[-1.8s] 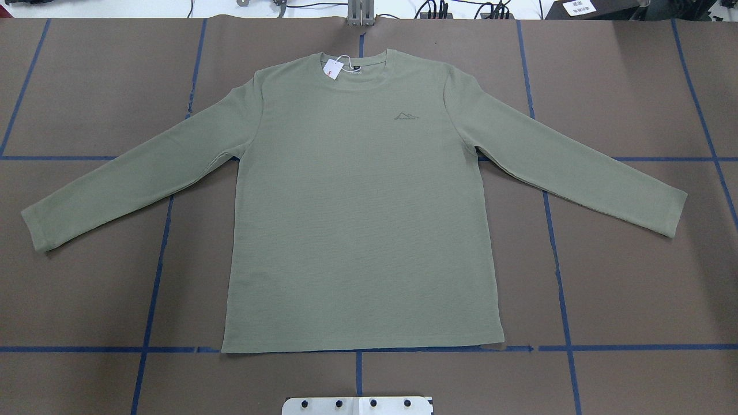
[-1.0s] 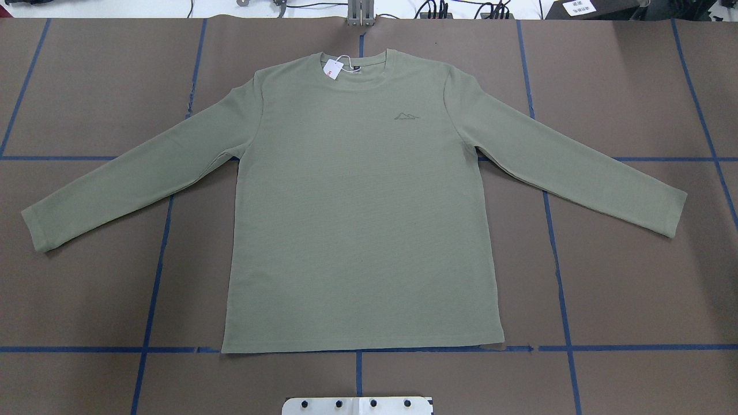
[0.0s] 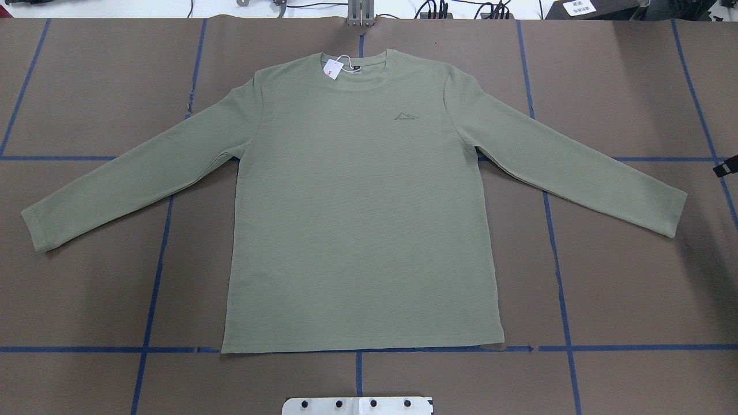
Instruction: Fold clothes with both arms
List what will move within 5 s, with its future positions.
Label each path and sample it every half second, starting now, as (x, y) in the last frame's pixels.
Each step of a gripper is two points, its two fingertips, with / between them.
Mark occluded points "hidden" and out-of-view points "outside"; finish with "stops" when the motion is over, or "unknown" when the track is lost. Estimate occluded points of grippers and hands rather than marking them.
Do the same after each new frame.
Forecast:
robot's right gripper: (718, 172)/outside (683, 188)/(713, 176) (662, 198)/(696, 190) (668, 214)/(702, 206) (662, 217)/(696, 209) (661, 220)/(692, 212) (661, 221)/(689, 214) (659, 219)/(683, 213) (665, 215)/(681, 211) (673, 211)/(674, 211) (673, 210)/(675, 210)

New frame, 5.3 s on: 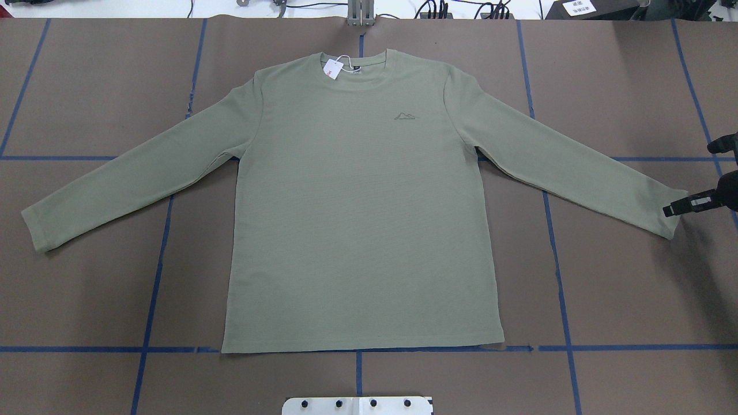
sage green long-sleeve shirt: (359, 198) (359, 198) (359, 198) (359, 198) (359, 198) (359, 198) (356, 198) (352, 198) (342, 199) (333, 199) (330, 201)
robot's right gripper: (664, 213)/(683, 209) (655, 221)/(689, 214) (655, 222)/(690, 216) (659, 221)/(696, 214) (665, 221)/(692, 216) (676, 219)/(677, 218) (674, 206)/(675, 206) (618, 156)/(620, 156) (524, 111)/(526, 110) (412, 74)/(413, 73) (320, 108)/(321, 108)

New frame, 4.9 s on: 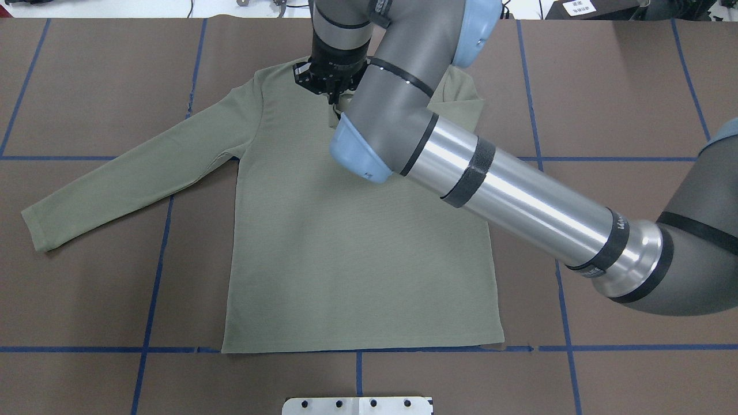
robot's left gripper: outside outside outside outside outside outside outside outside outside outside/(1, 189) outside/(17, 206)
robot's right gripper: (330, 101)/(331, 101) (290, 123)/(291, 123) (268, 145)/(269, 145) (261, 154)/(262, 154) (256, 157)/(257, 157) (250, 170)/(256, 170) (228, 181)/(271, 178) (252, 162)/(300, 161) (352, 114)/(399, 115) (519, 107)/(566, 101) (615, 111)/(659, 101)

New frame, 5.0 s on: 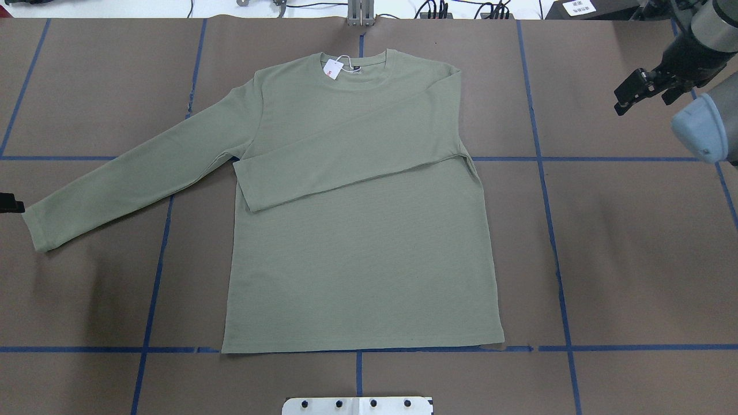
sage green long-sleeve shirt: (329, 202) (329, 202) (329, 202) (329, 202) (329, 202) (329, 202) (331, 202) (334, 202) (346, 202) (358, 204) (359, 205)
robot's left gripper: outside/(21, 209) (11, 242)/(52, 228) (9, 241)/(51, 228) (11, 243)/(51, 231) (20, 243)/(49, 234) (31, 240)/(45, 235) (46, 232)/(47, 232) (92, 202)/(93, 202) (190, 155)/(191, 154) (323, 119)/(324, 118) (423, 152)/(423, 151)
robot's right gripper: (617, 112)/(662, 102) (626, 114)/(670, 104) (626, 114)/(670, 103) (626, 114)/(670, 103) (626, 113)/(670, 102) (626, 113)/(670, 103) (627, 114)/(671, 104) (637, 125)/(681, 115) (655, 143)/(700, 134) (660, 148)/(706, 140) (660, 150)/(705, 142)

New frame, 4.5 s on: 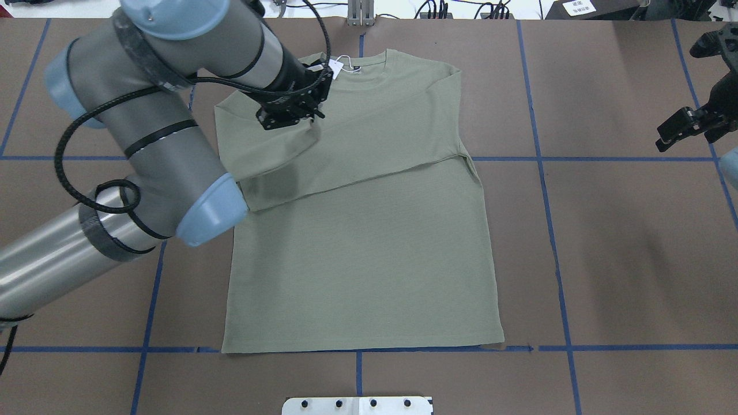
robot's left gripper: (318, 118)/(319, 117) (422, 152)/(422, 151) (434, 160)/(435, 159) (466, 193)/(489, 175) (422, 193)/(462, 170) (324, 210)/(368, 197) (234, 232)/(281, 229) (206, 242)/(254, 240) stops
robot's right gripper: (660, 148)/(706, 139) (660, 150)/(705, 142) (658, 149)/(703, 141) (654, 146)/(699, 139) (649, 146)/(694, 140) (602, 163)/(648, 160) (530, 210)/(575, 211) (484, 282)/(530, 284) (478, 312)/(523, 312) (477, 329)/(521, 327) (480, 338)/(513, 337)

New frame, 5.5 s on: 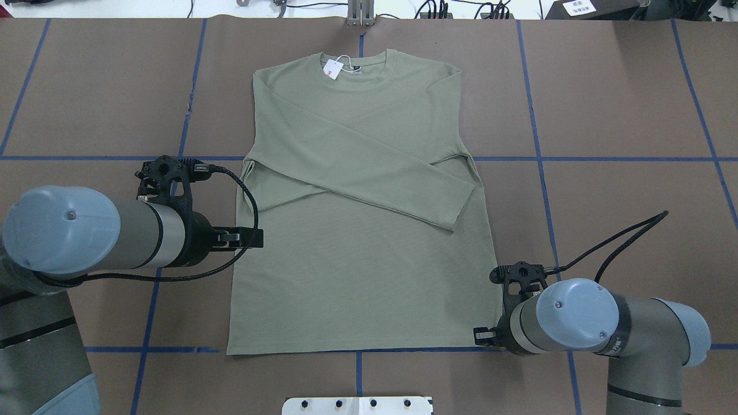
sage green long-sleeve shirt: (362, 207) (362, 207) (362, 207) (362, 207) (361, 207) (361, 206) (361, 206) (361, 206) (361, 208) (363, 218) (368, 261)
robot's left gripper: (210, 242)/(258, 240) (209, 242)/(257, 241) (220, 291)/(268, 284) (226, 352)/(272, 340) (214, 352)/(256, 341) (214, 351)/(252, 341) (218, 353)/(250, 344) (236, 349)/(240, 348) (237, 345)/(239, 345) (226, 358)/(228, 357) (214, 404)/(217, 404)
robot's right gripper: (492, 340)/(496, 340) (490, 339)/(491, 339) (485, 333)/(487, 333) (485, 321)/(487, 321) (486, 314)/(487, 315) (486, 312)/(488, 313) (487, 311)/(488, 311) (487, 310)/(489, 310) (491, 309)/(493, 309) (509, 339)/(511, 339) (533, 384)/(535, 385)

